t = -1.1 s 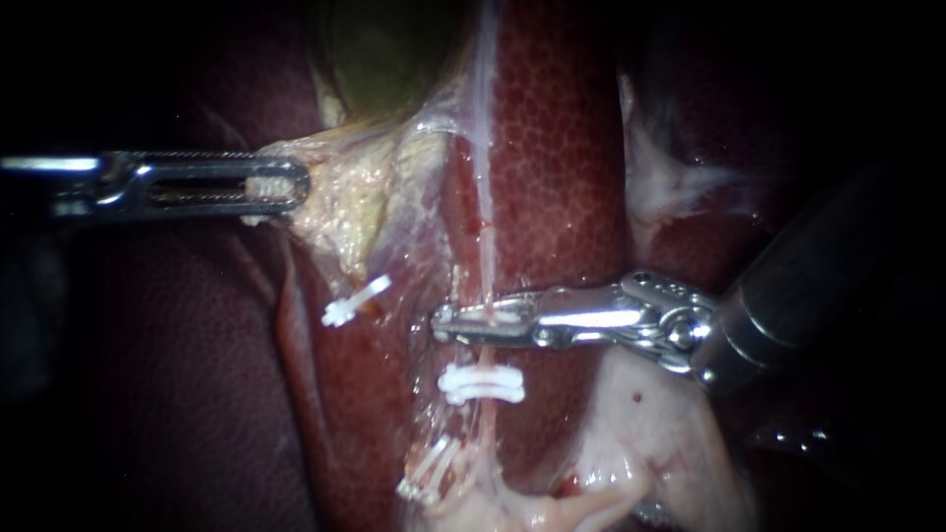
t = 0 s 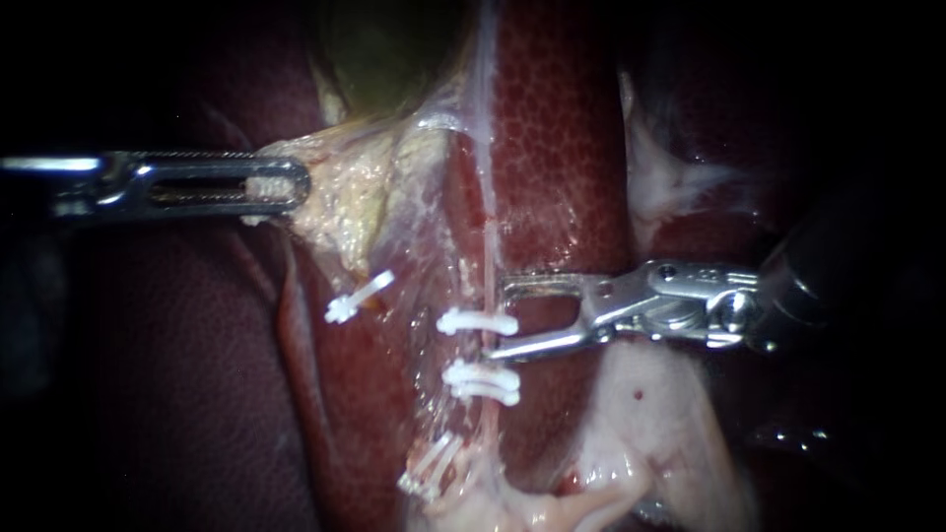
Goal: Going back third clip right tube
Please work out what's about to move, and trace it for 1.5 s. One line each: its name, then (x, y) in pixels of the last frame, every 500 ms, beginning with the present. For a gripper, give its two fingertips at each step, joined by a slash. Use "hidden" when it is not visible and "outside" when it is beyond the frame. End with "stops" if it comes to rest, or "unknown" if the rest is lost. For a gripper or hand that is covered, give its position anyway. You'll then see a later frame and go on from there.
gallbladder neck tissue: (349, 198) (350, 201) (366, 209) (384, 219)
left gripper: (310, 186)/(301, 170) (311, 189)/(302, 173) (338, 203)/(329, 187) (370, 220)/(361, 204)
right gripper: (501, 285)/(489, 356) (558, 258)/(556, 342) (588, 250)/(590, 341) (590, 248)/(593, 340)

